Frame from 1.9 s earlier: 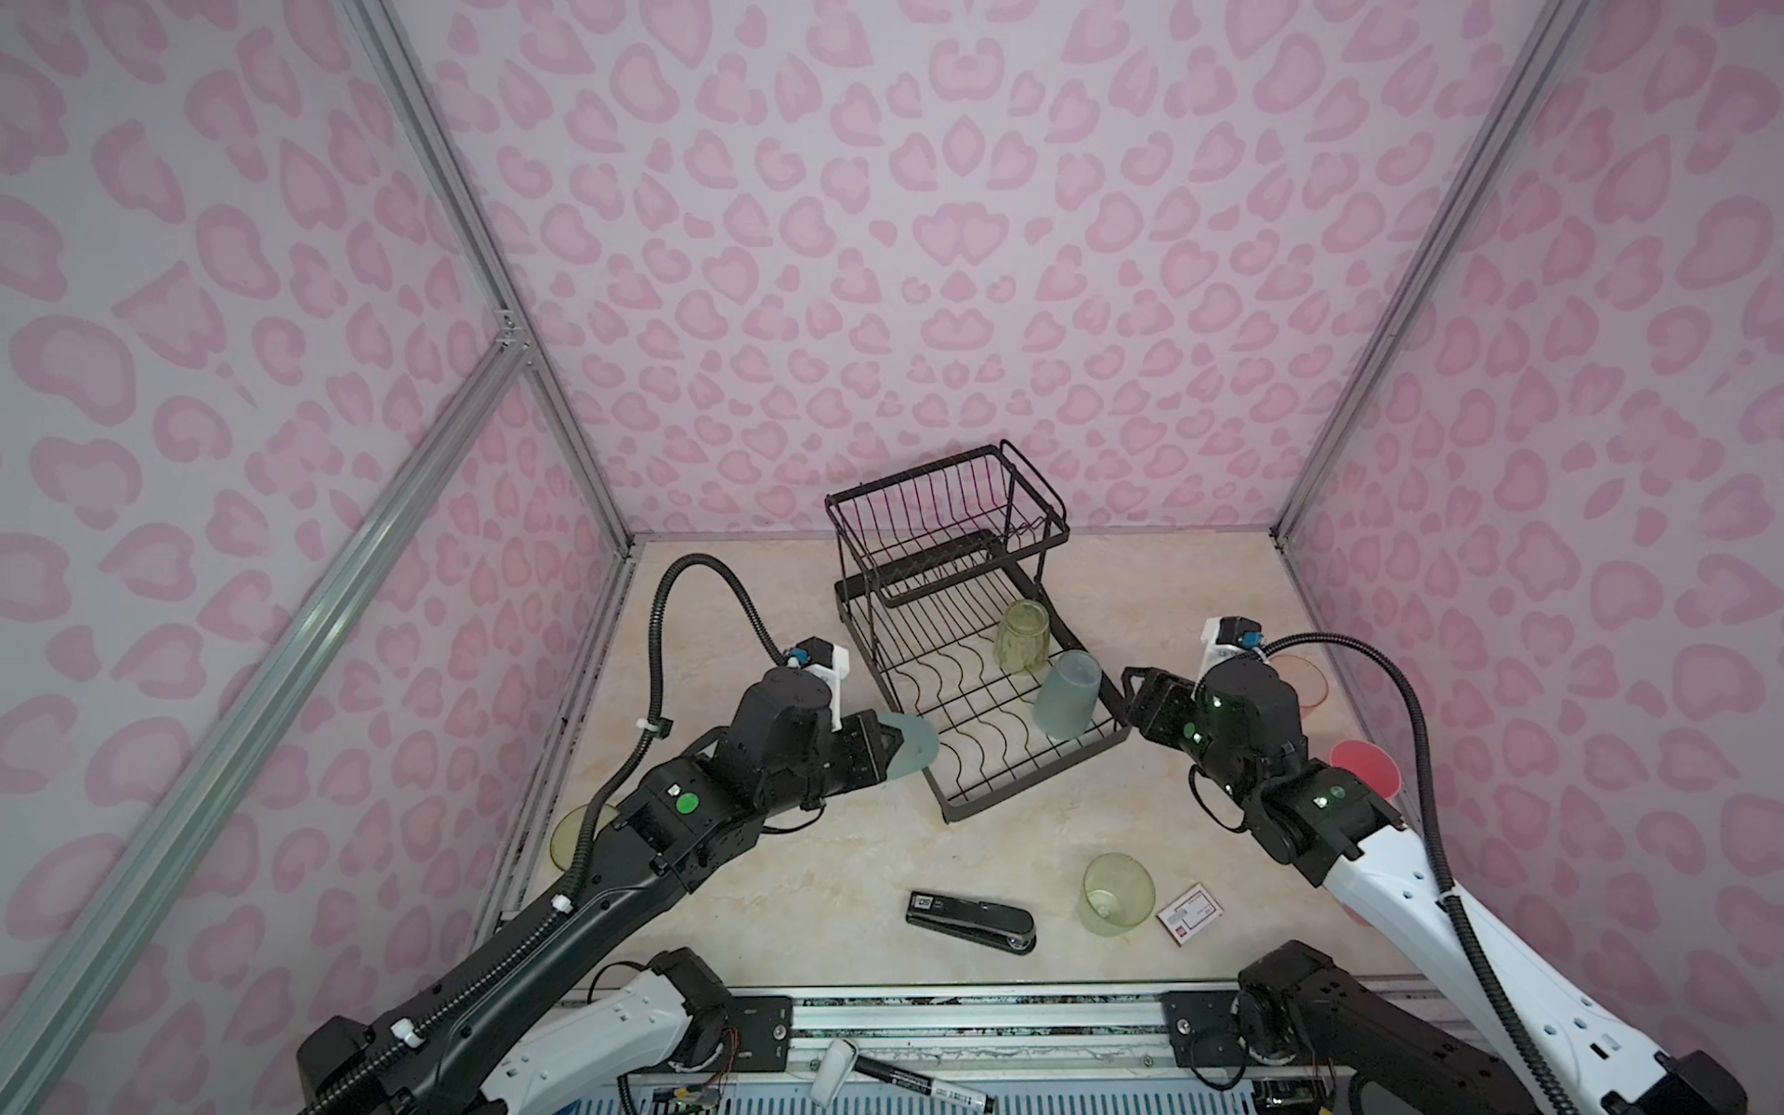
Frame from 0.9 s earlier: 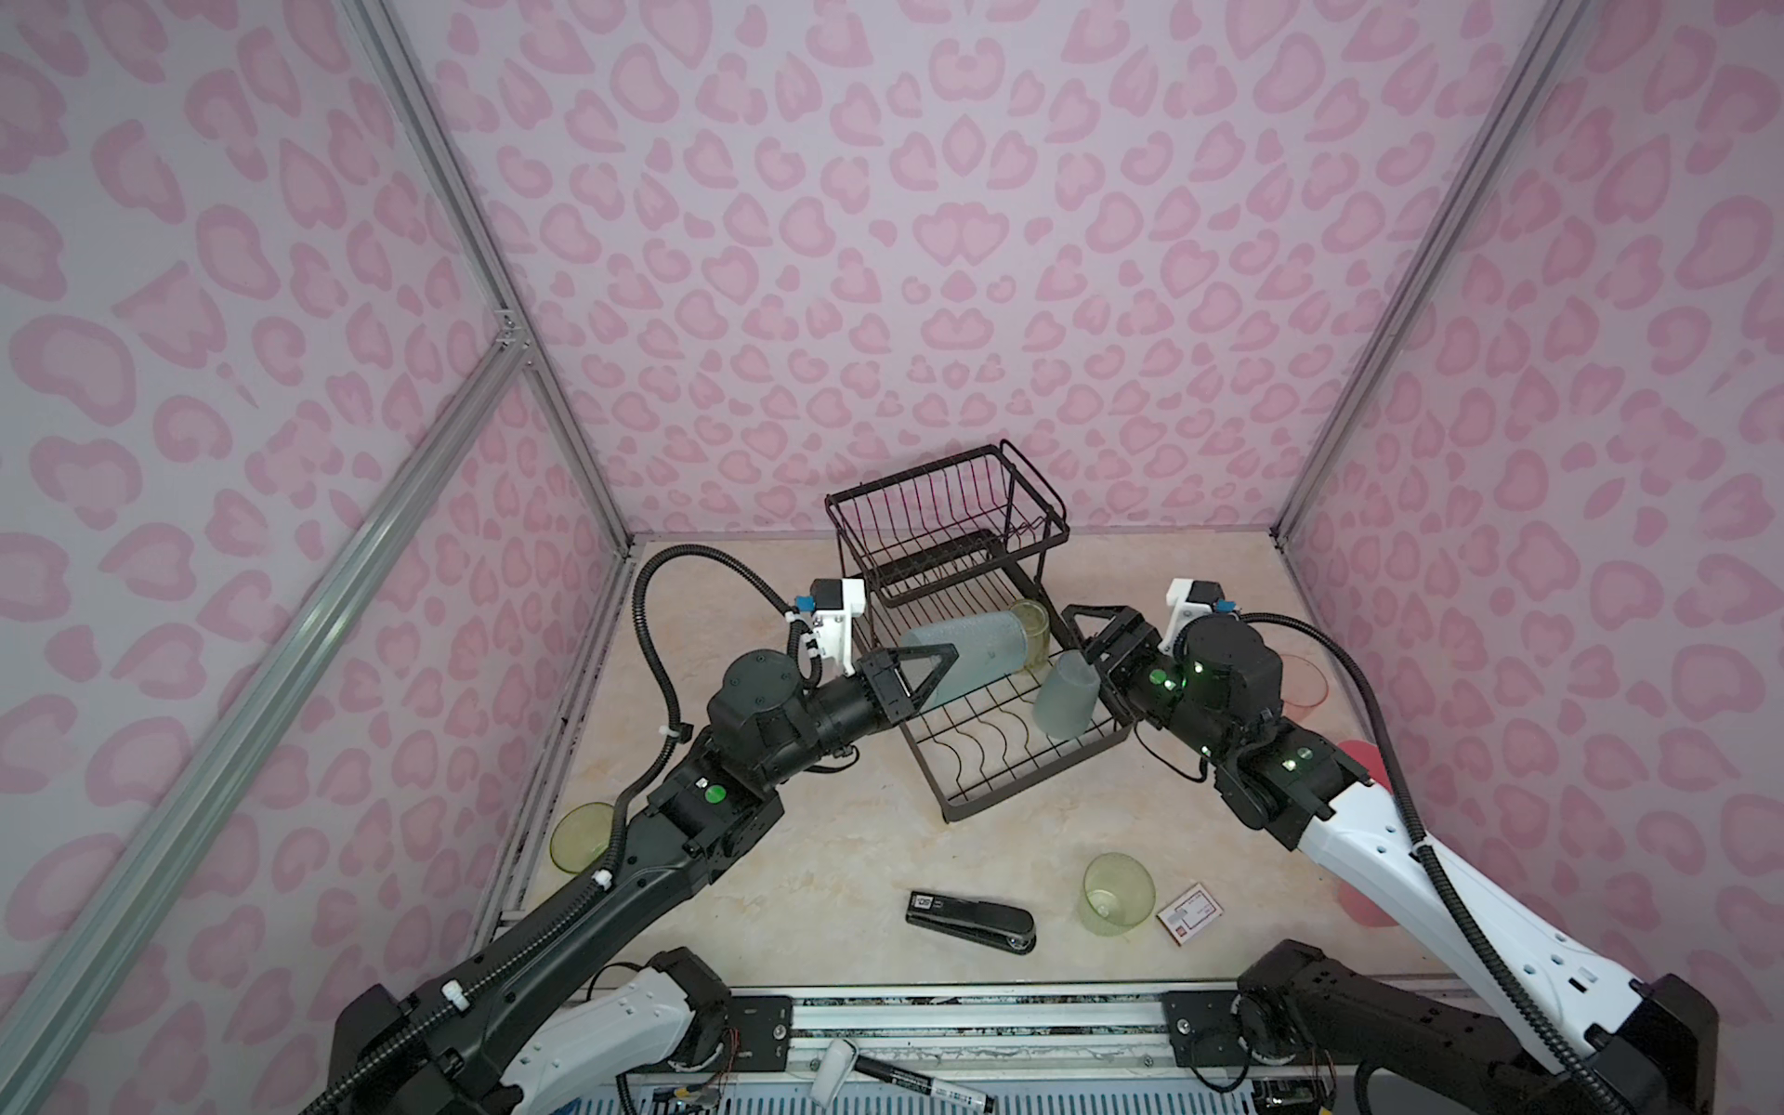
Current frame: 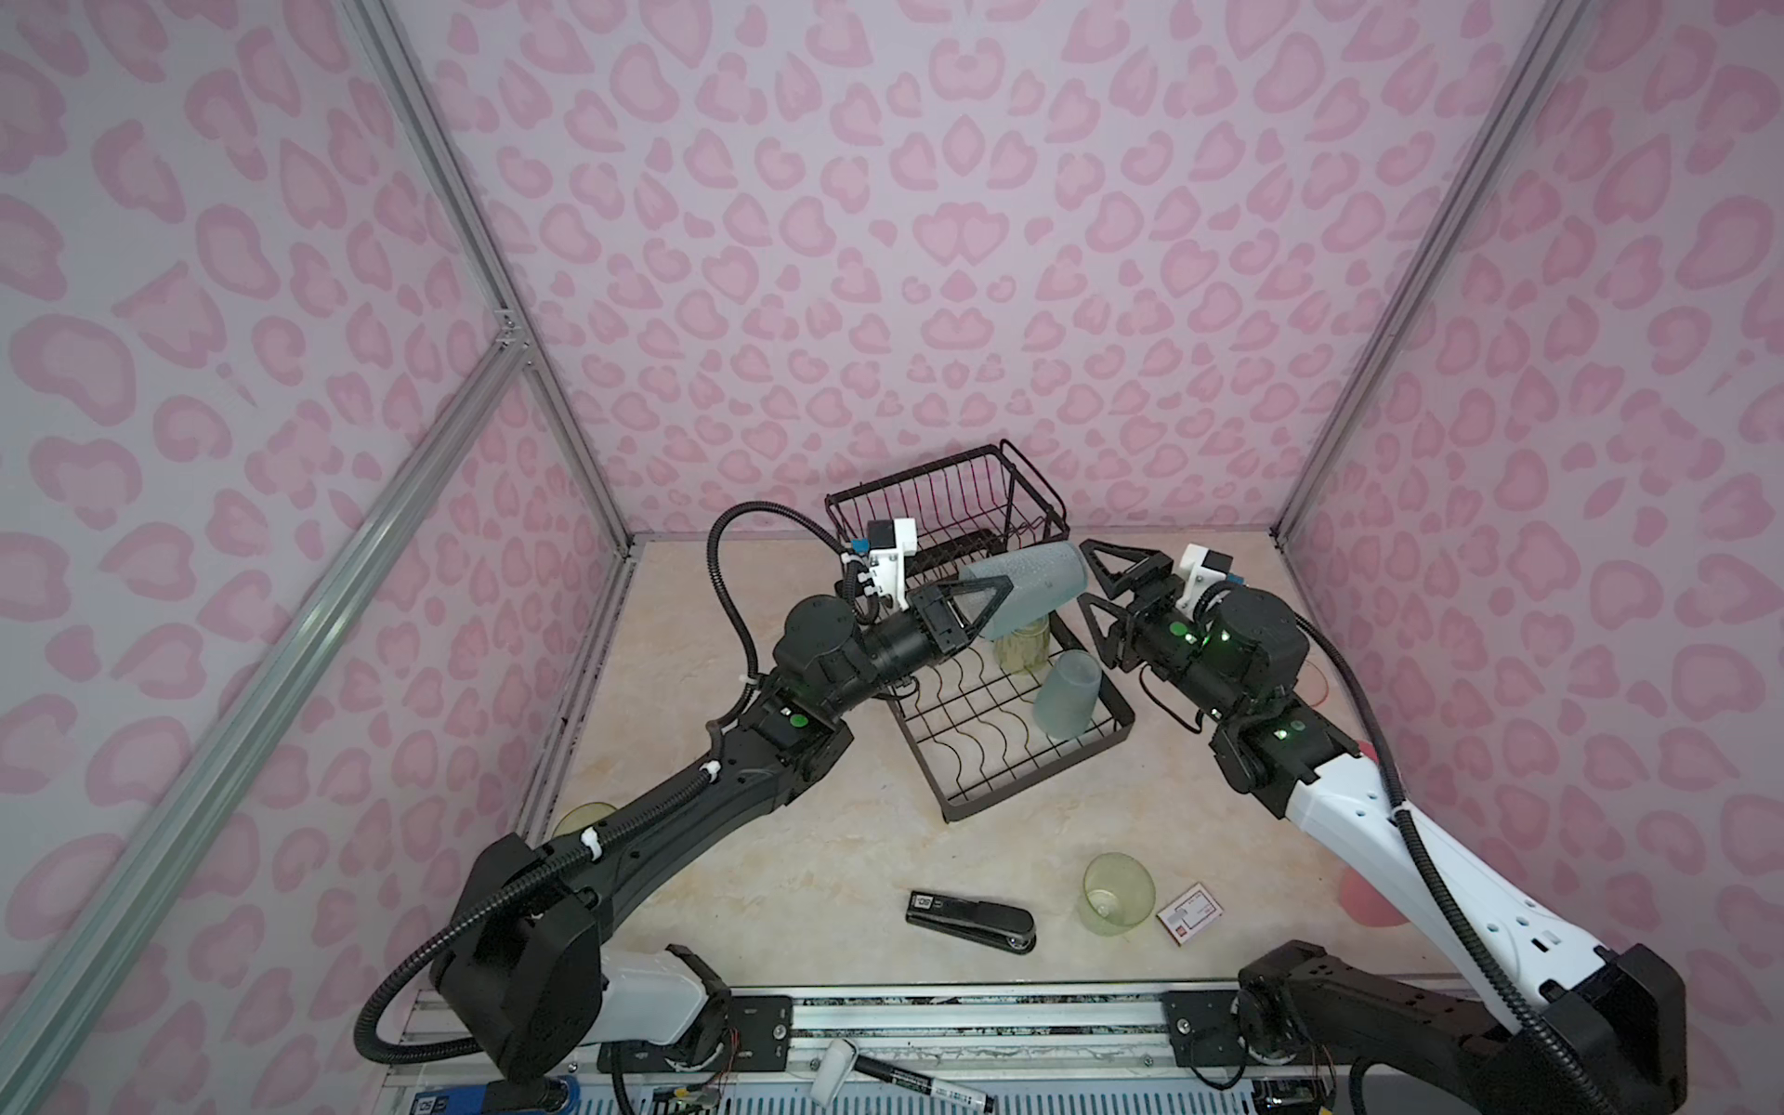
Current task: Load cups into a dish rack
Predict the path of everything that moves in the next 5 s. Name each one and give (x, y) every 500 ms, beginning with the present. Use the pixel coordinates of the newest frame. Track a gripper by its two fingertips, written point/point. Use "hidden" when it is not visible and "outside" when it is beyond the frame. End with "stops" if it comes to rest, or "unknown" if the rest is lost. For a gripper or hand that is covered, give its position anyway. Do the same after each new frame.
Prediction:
teal translucent cup: (1029, 585) (1038, 580) (1046, 580) (1050, 585) (1037, 629) (1007, 674) (975, 656) (953, 636) (949, 626) stops
robot's left gripper: (1009, 586)/(1011, 584) (1032, 582)/(1033, 580) (1040, 576)/(1042, 575) (1036, 579)/(1047, 570) (988, 587)/(1007, 575) (850, 587)/(884, 569) (790, 609)/(829, 594) (776, 613)/(817, 601) stops
robot's right gripper: (1084, 545)/(1080, 594) (1074, 536)/(1069, 583) (1075, 539)/(1071, 574) (1084, 543)/(1086, 575) (1071, 577)/(1096, 598) (984, 655)/(1030, 648) (942, 661)/(983, 645) (924, 623)/(960, 606) stops

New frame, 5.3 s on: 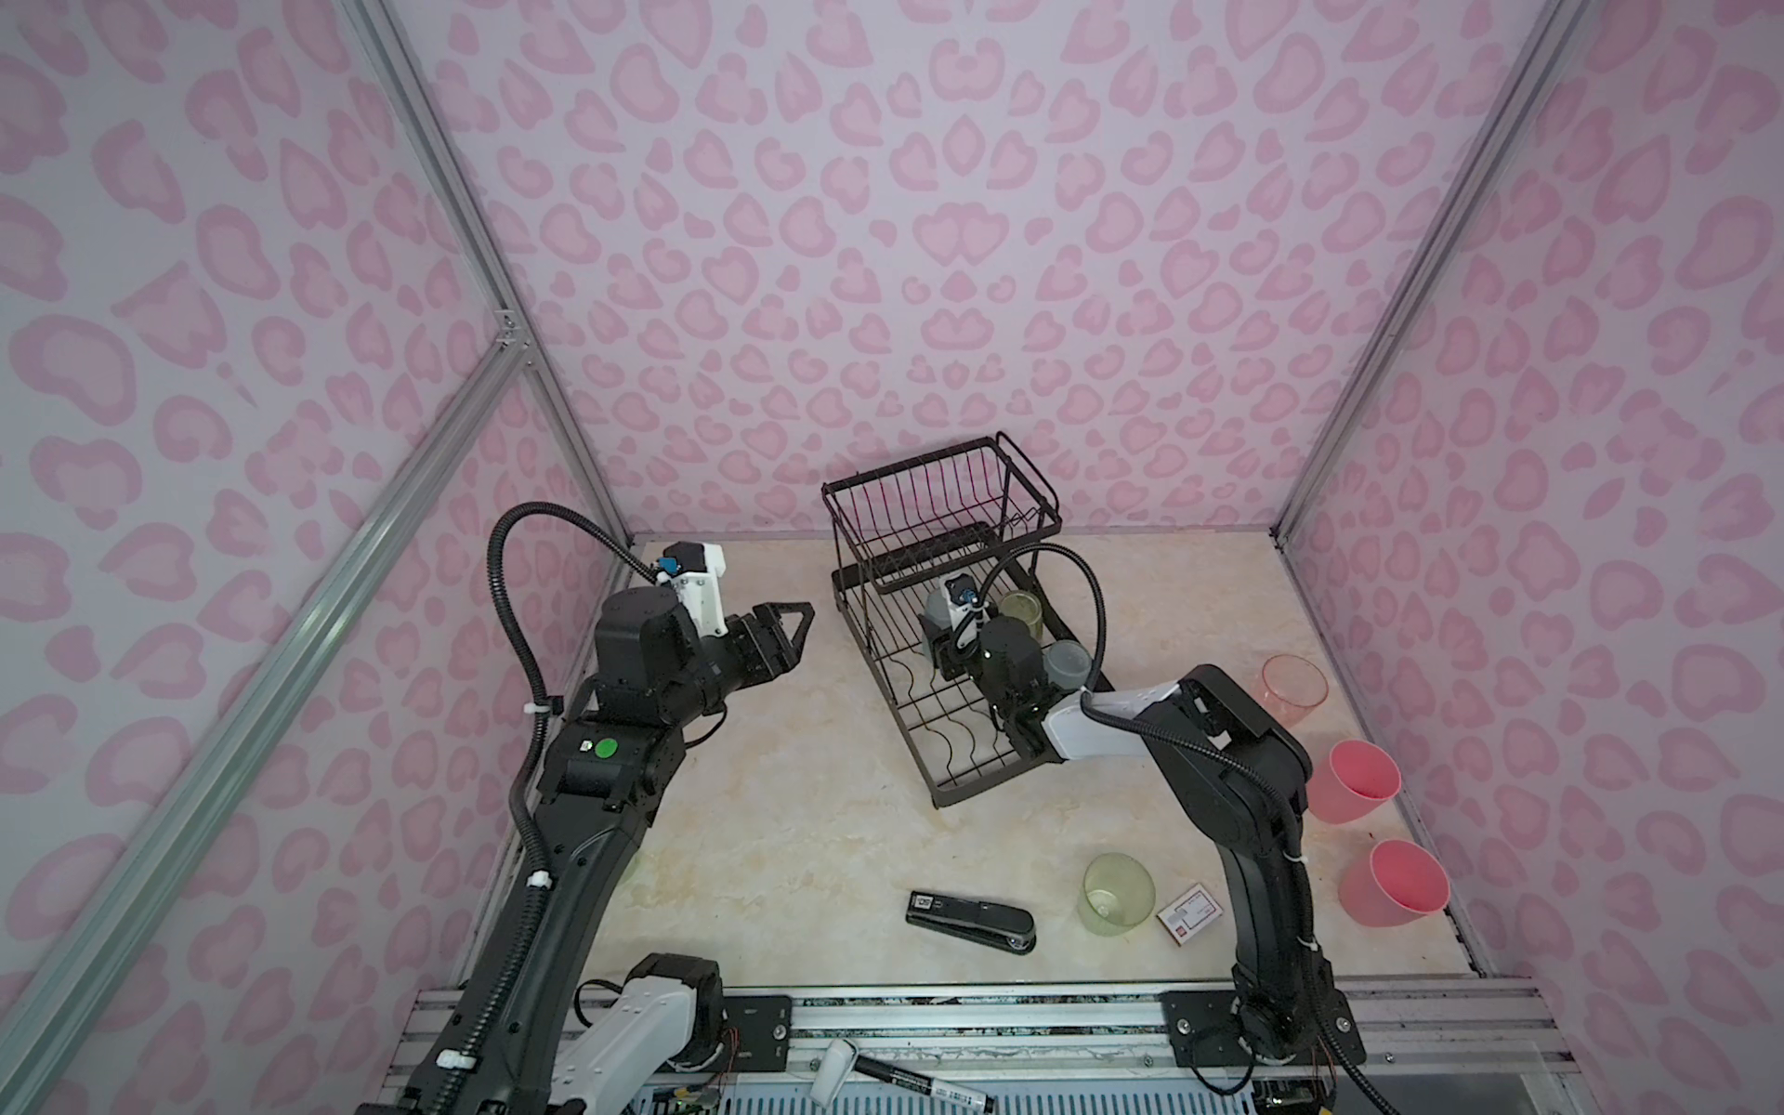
robot's left gripper: (771, 623)/(811, 609) (772, 622)/(811, 609) (769, 623)/(809, 609) (763, 629)/(813, 612) (761, 638)/(811, 619) (758, 638)/(809, 620) (772, 641)/(824, 627) (809, 642)/(864, 646) (837, 651)/(889, 668) (861, 661)/(910, 689) (861, 662)/(909, 690)
robot's right gripper: (923, 615)/(958, 599) (926, 614)/(965, 598) (920, 619)/(971, 598) (914, 622)/(968, 597) (926, 643)/(982, 616) (1014, 667)/(1074, 652) (1221, 647)/(1272, 667) (1273, 674)/(1313, 701) (1256, 660)/(1293, 683) (1252, 660)/(1284, 678) (1253, 671)/(1275, 683)

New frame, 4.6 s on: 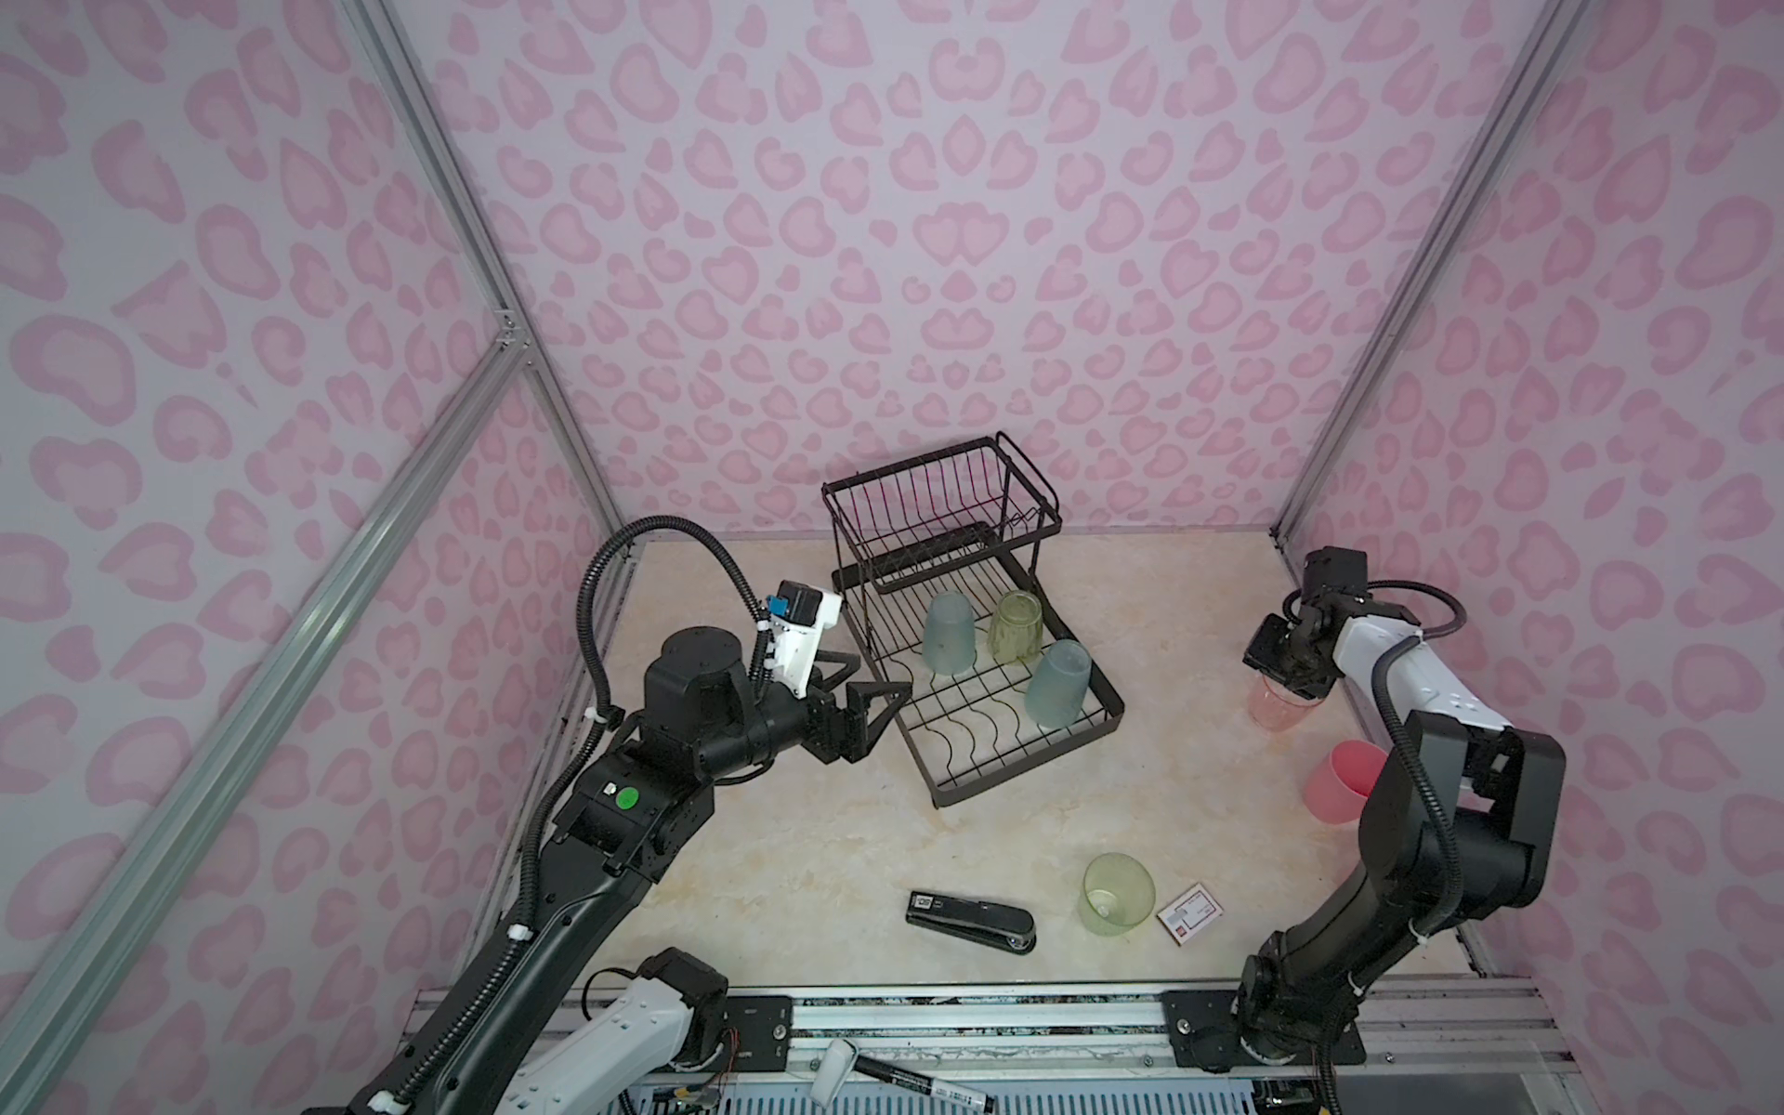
clear pale pink cup: (1285, 691) (1284, 684) (1283, 677) (1276, 663) (1247, 622) (1190, 600) (1115, 591) (1065, 608) (1015, 616) (995, 610) (992, 613)
robot's left gripper: (862, 662)/(910, 690) (860, 662)/(909, 690) (858, 661)/(907, 688) (859, 661)/(908, 687) (851, 657)/(903, 680) (823, 629)/(882, 642) (809, 614)/(865, 605) (830, 606)/(867, 583) (866, 607)/(887, 572) (894, 612)/(908, 574) (925, 618)/(937, 580)
robot's right gripper: (1252, 660)/(1283, 678) (1254, 673)/(1272, 683) (1255, 673)/(1257, 674) (1263, 649)/(1265, 650) (1240, 608)/(1243, 609) (1175, 576)/(1178, 576) (1096, 598)/(1099, 598) (1053, 624)/(1056, 623) (1003, 636)/(1005, 634) (983, 630)/(986, 628) (979, 634)/(980, 633)

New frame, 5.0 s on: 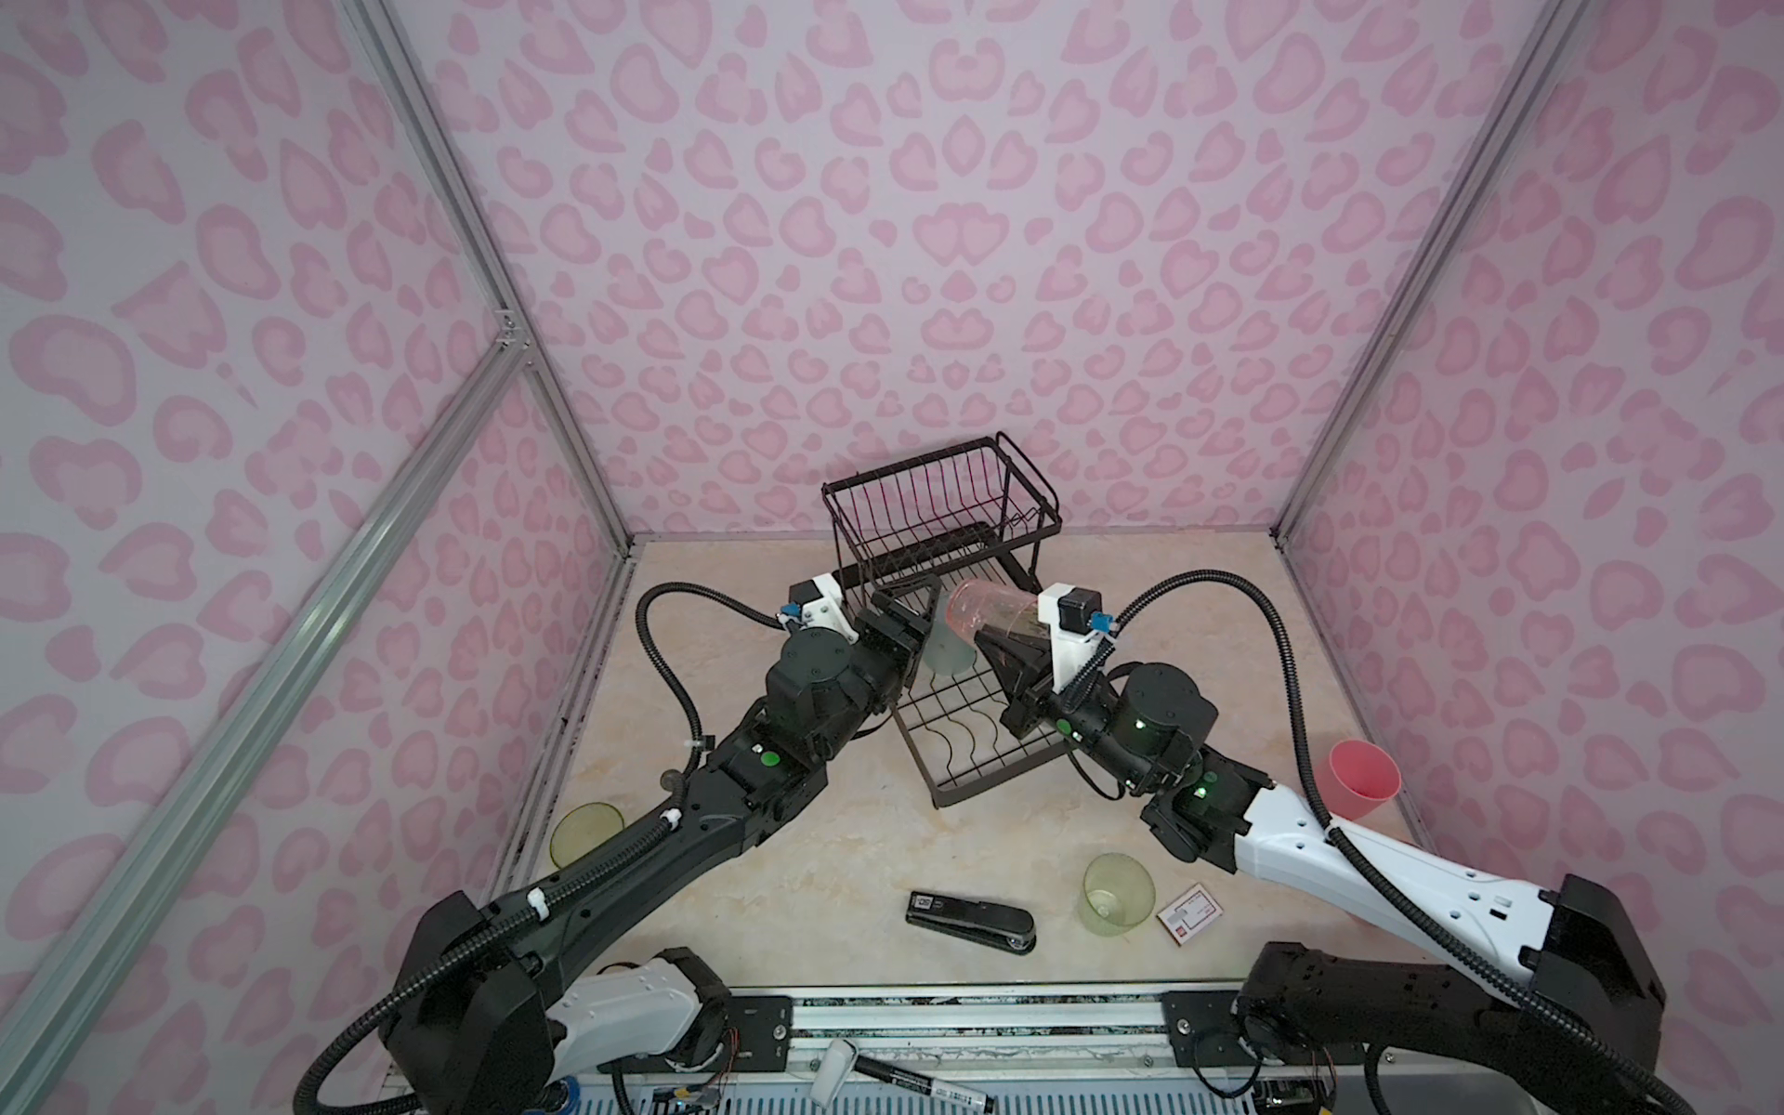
clear pale pink cup: (992, 613) (995, 610) (995, 606) (992, 603) (988, 600) (969, 610) (948, 624) (973, 666) (987, 683) stops
robot's left gripper: (925, 618)/(937, 580) (953, 617)/(965, 573) (975, 611)/(988, 566) (979, 604)/(991, 561) (970, 601)/(986, 563) (932, 604)/(959, 572) (931, 626)/(978, 612) (953, 652)/(1008, 661) (960, 666)/(1014, 679) stops
robot's right gripper: (979, 634)/(980, 633) (978, 626)/(980, 625) (973, 620)/(975, 619) (971, 621)/(973, 620) (969, 629)/(977, 622) (1004, 641)/(1019, 633) (1099, 634)/(1116, 635) (1153, 645)/(1169, 651) (1164, 660)/(1180, 666) (1169, 666)/(1184, 673) (1169, 673)/(1183, 680)

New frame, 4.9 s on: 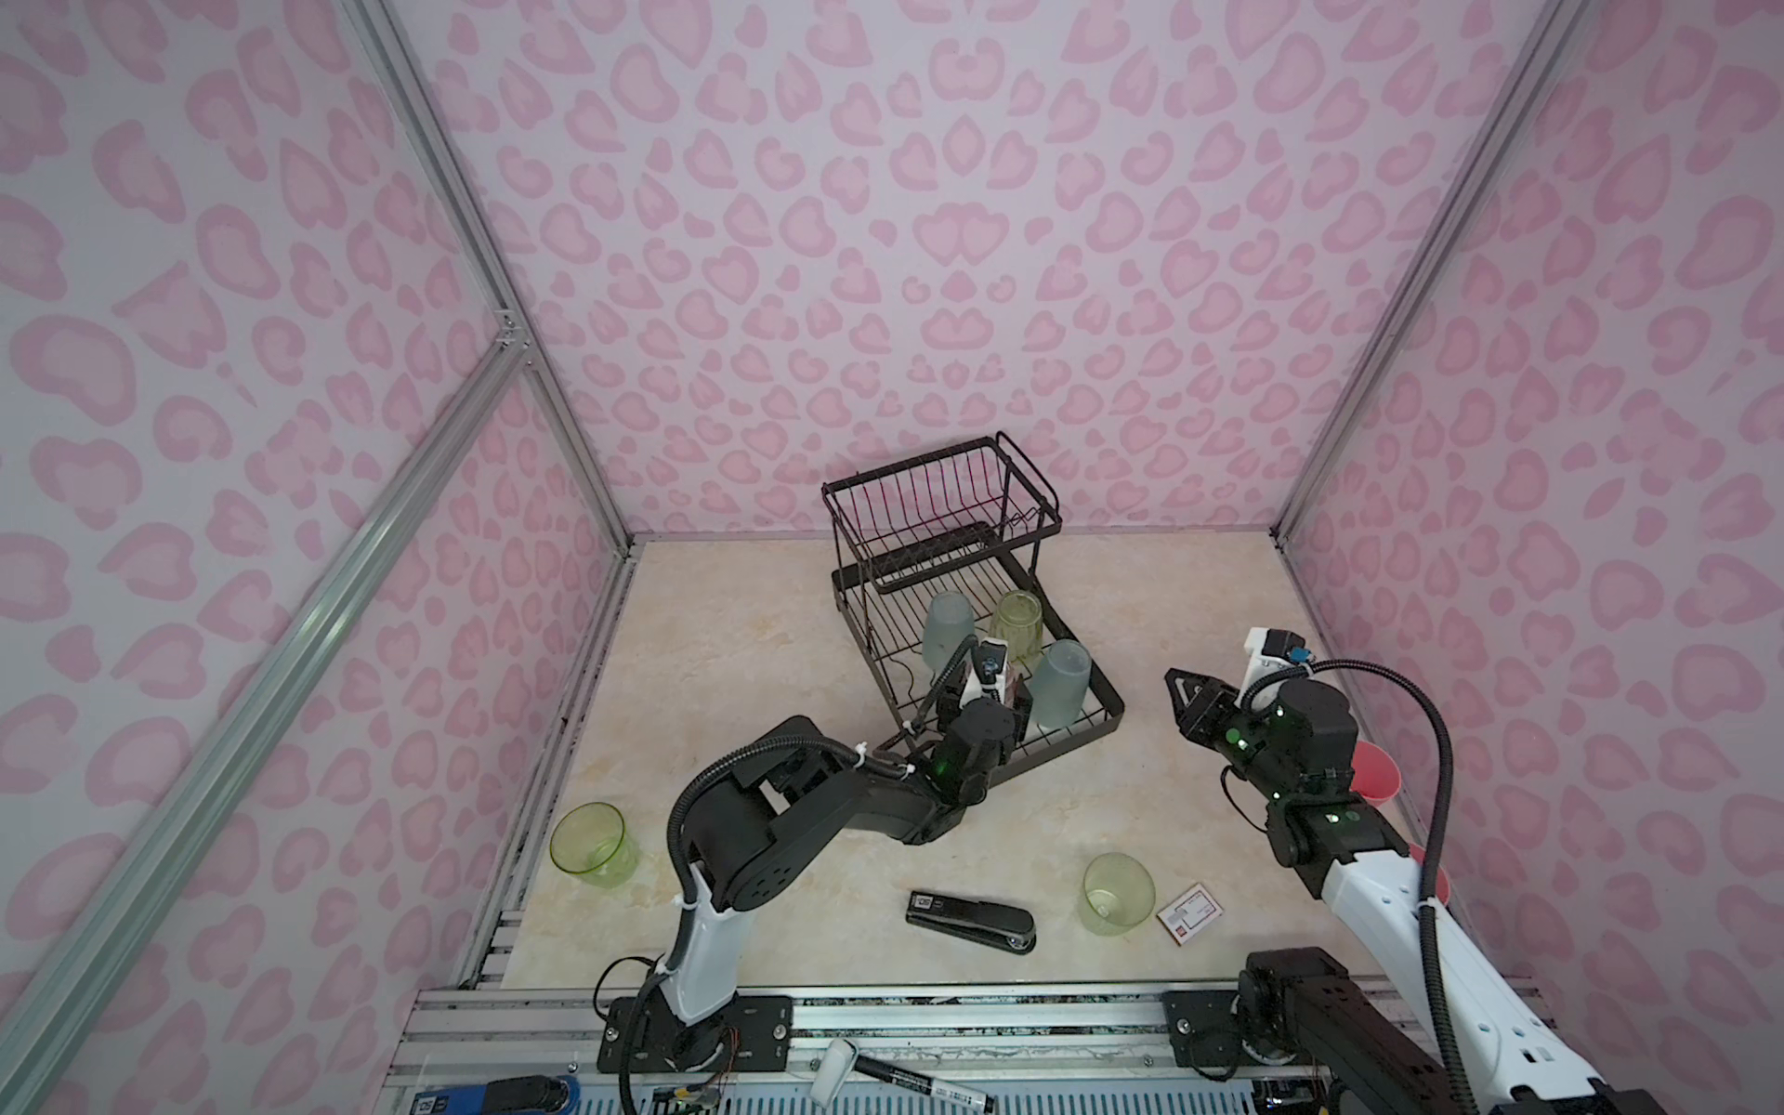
robot's right gripper: (1169, 673)/(1184, 680) (1166, 673)/(1180, 680) (1164, 673)/(1180, 681) (1169, 672)/(1192, 684) (1174, 670)/(1204, 688) (1136, 663)/(1170, 676) (1079, 662)/(1127, 670) (1059, 658)/(1105, 661) (1036, 658)/(1077, 651) (1049, 656)/(1087, 648) (1048, 657)/(1106, 645)

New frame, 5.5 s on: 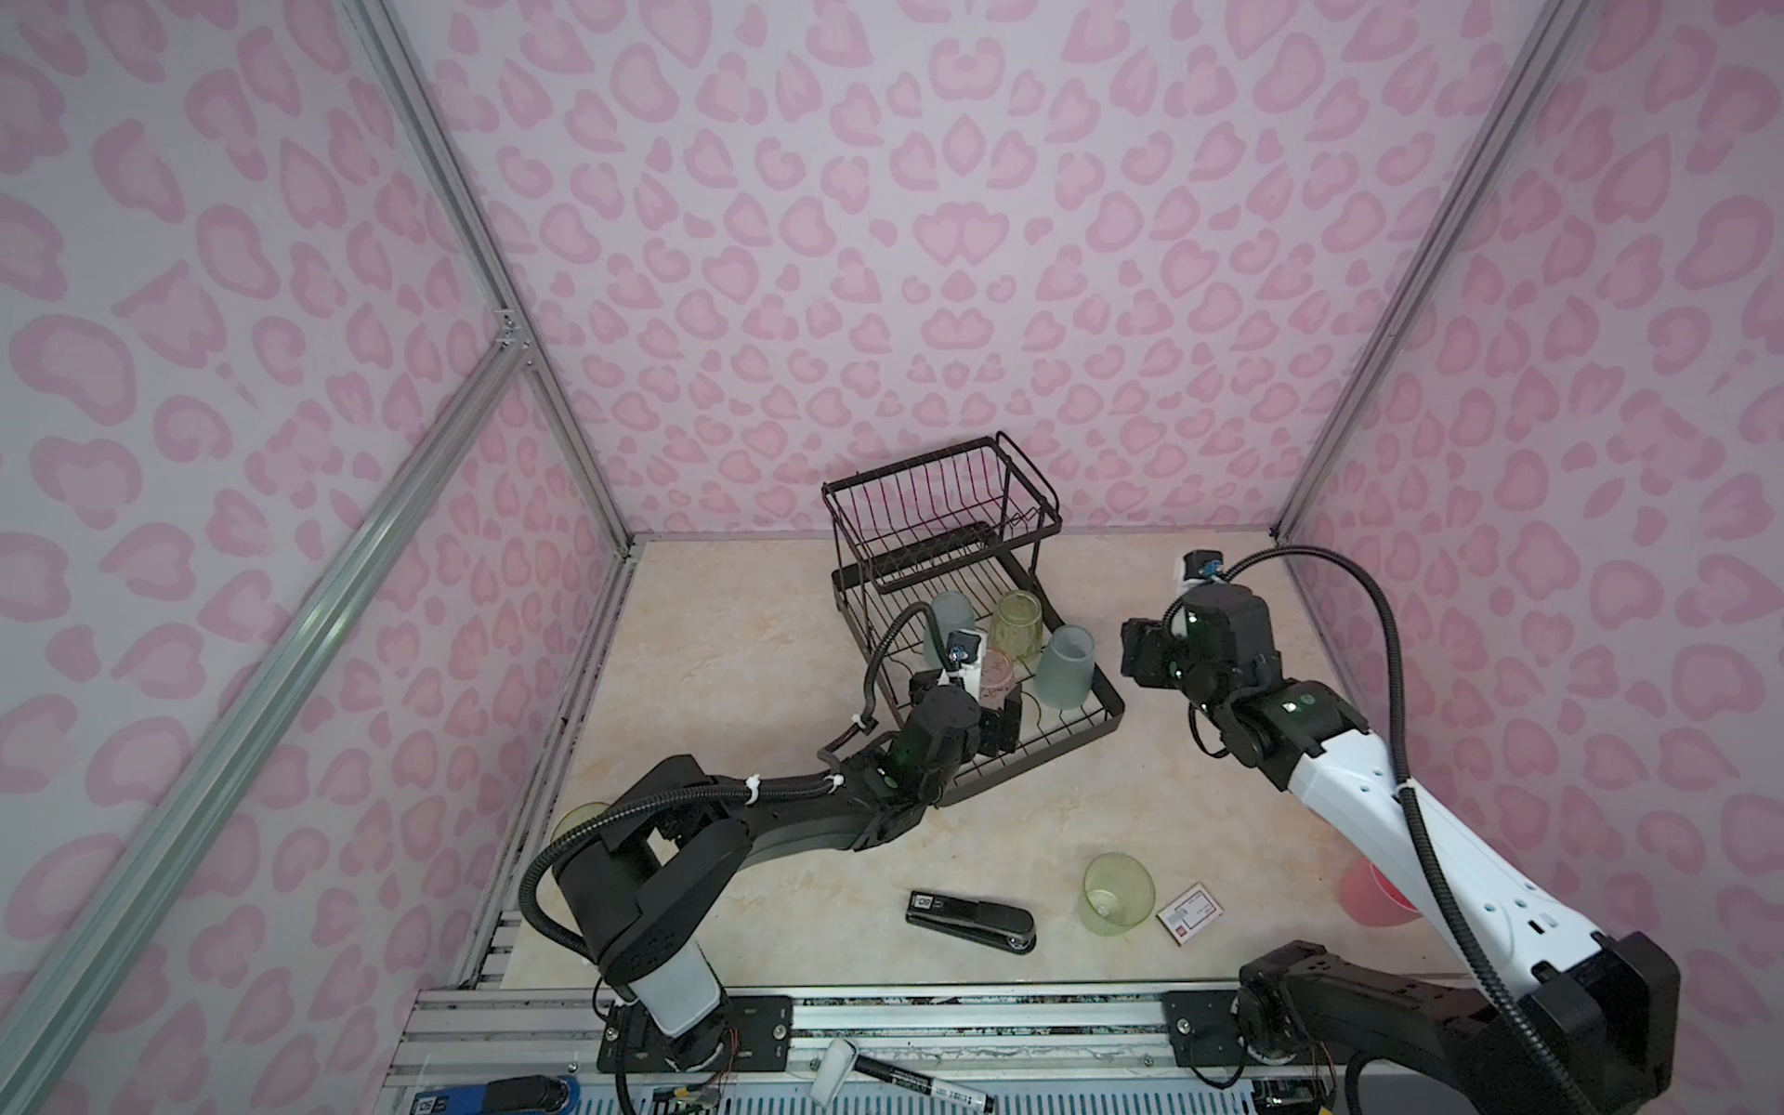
bright pink cup: hidden (1349, 783) (1349, 783) (1349, 783) (1346, 781) (1333, 760) (1314, 714) (1275, 679) (1231, 652) (1174, 637) (1104, 633)
robot's left gripper: (956, 670)/(1021, 689) (981, 674)/(1043, 705) (1005, 680)/(1062, 720) (1012, 685)/(1067, 726) (1011, 687)/(1066, 728) (1008, 685)/(1064, 724) (996, 681)/(1054, 720) (983, 687)/(1042, 720) (962, 684)/(1025, 711) (937, 674)/(1005, 678) (935, 653)/(989, 622)
robot's right gripper: (1124, 629)/(1182, 633) (1243, 678)/(1293, 701) (1321, 720)/(1363, 752) (1317, 738)/(1351, 763) (1311, 756)/(1326, 767) (1316, 740)/(1317, 741) (1299, 692)/(1301, 693) (1261, 662)/(1263, 663) (1221, 639)/(1223, 640) (1158, 637)/(1159, 637) (1098, 639)/(1099, 639)

